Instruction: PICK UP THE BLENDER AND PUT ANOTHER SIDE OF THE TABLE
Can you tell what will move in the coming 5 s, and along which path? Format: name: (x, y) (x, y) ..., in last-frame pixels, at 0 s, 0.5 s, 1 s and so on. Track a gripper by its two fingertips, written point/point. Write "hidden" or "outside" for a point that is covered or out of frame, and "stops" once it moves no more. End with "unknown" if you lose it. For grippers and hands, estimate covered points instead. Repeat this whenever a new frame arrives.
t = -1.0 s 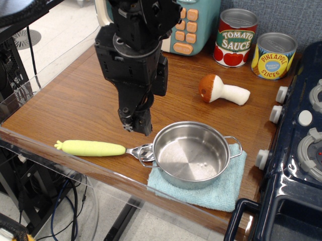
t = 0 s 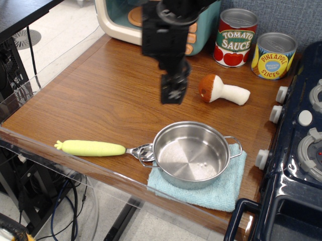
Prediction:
plush mushroom with brown cap and white stem: (223, 91) (223, 91) (223, 91) (225, 88) (223, 90) (200, 54) (138, 31) (98, 37) (89, 51) (92, 58) (94, 59)
black robot gripper: (171, 102)/(166, 75) (195, 91)/(185, 65) (214, 88)/(202, 66) (214, 94)/(204, 77) (211, 93)/(202, 80) (185, 60)/(176, 46) (123, 38)/(114, 24) (88, 44)/(79, 32) (80, 56)/(71, 45) (89, 63)/(71, 51) (89, 52)/(70, 39)

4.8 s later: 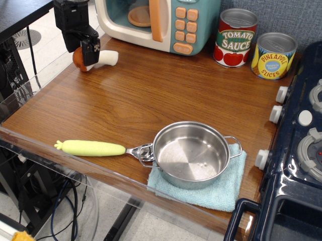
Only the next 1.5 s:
black robot gripper: (91, 65)/(72, 51) (87, 34)/(67, 20) (86, 28)/(65, 14) (86, 28)/(65, 14)

